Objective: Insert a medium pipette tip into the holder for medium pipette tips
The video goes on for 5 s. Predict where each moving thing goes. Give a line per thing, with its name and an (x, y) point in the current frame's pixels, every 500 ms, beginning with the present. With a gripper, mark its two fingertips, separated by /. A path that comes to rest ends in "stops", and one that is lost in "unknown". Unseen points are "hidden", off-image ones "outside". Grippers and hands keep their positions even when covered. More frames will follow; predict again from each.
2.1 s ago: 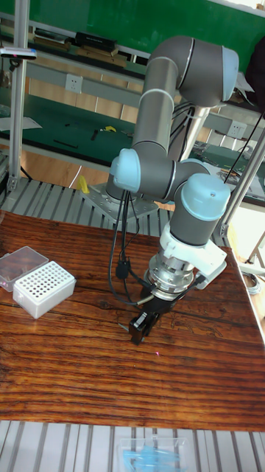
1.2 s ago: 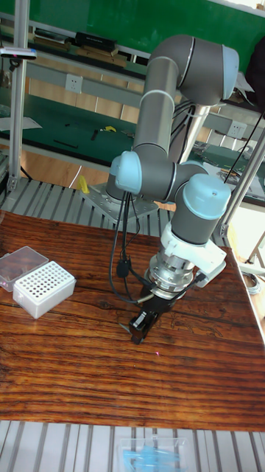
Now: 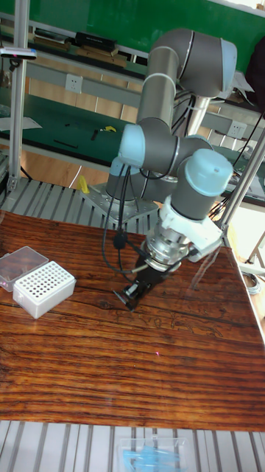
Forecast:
black two-finger gripper: (129, 309)/(131, 305) (126, 304)/(129, 299) (122, 299)/(127, 292) (126, 301)/(131, 294) (131, 304)/(137, 295) (132, 299)/(139, 290) (130, 289)/(138, 281) (130, 291)/(137, 281) (130, 297)/(137, 284) (130, 303)/(136, 287) (133, 304)/(139, 289)

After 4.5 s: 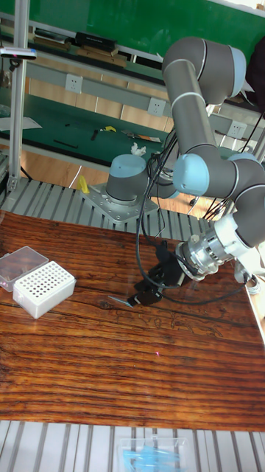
black two-finger gripper: (130, 303)/(136, 287) (133, 304)/(139, 289) (136, 306)/(142, 290) (131, 302)/(136, 285) (127, 297)/(131, 281) (125, 294)/(129, 278) (125, 291)/(129, 277) (125, 288)/(128, 275) (131, 286)/(135, 275) (132, 289)/(137, 279) (130, 293)/(136, 284)

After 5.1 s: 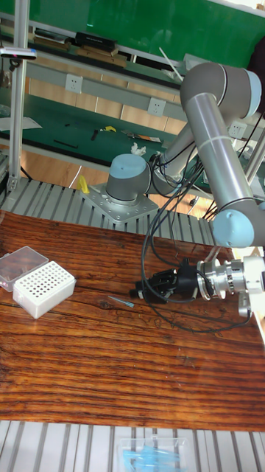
black two-finger gripper: (130, 294)/(136, 285) (131, 304)/(136, 294) (132, 312)/(136, 302) (132, 314)/(135, 302) (131, 313)/(134, 300) (129, 311)/(133, 298) (129, 310)/(132, 298) (128, 309)/(132, 298) (128, 308)/(131, 298) (128, 308)/(131, 299) (128, 306)/(130, 301)

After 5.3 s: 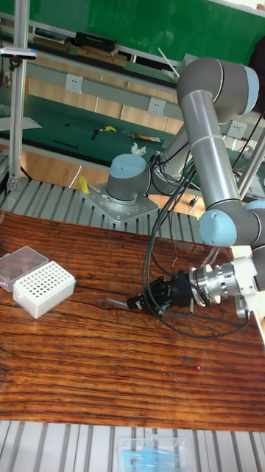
translucent blue pipette tip: (120, 303) (122, 299) (122, 295) (120, 291) (120, 288) (124, 289) (122, 292) (115, 298) (113, 298) (113, 296) (113, 294)
black two-finger gripper: (128, 305)/(129, 302) (131, 301)/(131, 298) (131, 297)/(132, 294) (129, 292)/(130, 289) (128, 288)/(129, 286) (131, 289)/(132, 286) (129, 292)/(130, 289) (122, 297)/(123, 294) (120, 296)/(122, 294) (119, 294)/(121, 292) (119, 292)/(121, 290)

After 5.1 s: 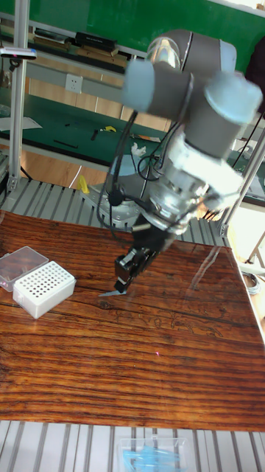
translucent blue pipette tip: (113, 293) (97, 287) (82, 282) (74, 279) (69, 277) (72, 275) (75, 272) (69, 267) (63, 262) (60, 260) (60, 261)
black two-finger gripper: (118, 292)/(121, 290) (100, 284)/(103, 282) (83, 277)/(87, 275) (75, 275)/(79, 273) (70, 272)/(74, 270) (72, 270)/(76, 268) (74, 267)/(79, 266) (68, 262)/(73, 261) (62, 258)/(67, 256) (58, 255)/(63, 253) (58, 256)/(63, 255)

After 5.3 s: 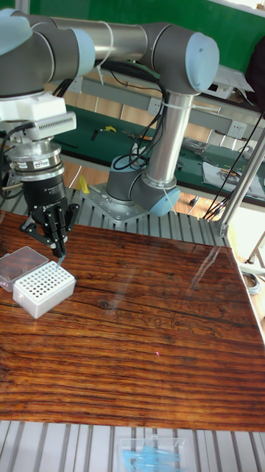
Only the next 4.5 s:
translucent blue pipette tip: (60, 262) (60, 263) (60, 264) (59, 265) (55, 265) (51, 262) (46, 260) (44, 261) (47, 267) (49, 271)
black two-finger gripper: (58, 257)/(63, 255) (58, 258)/(63, 256) (58, 259)/(63, 257) (56, 260)/(62, 258) (53, 260)/(59, 258) (48, 258)/(53, 256) (43, 256)/(48, 254) (41, 257)/(47, 255) (45, 262)/(50, 260) (47, 265)/(52, 264)

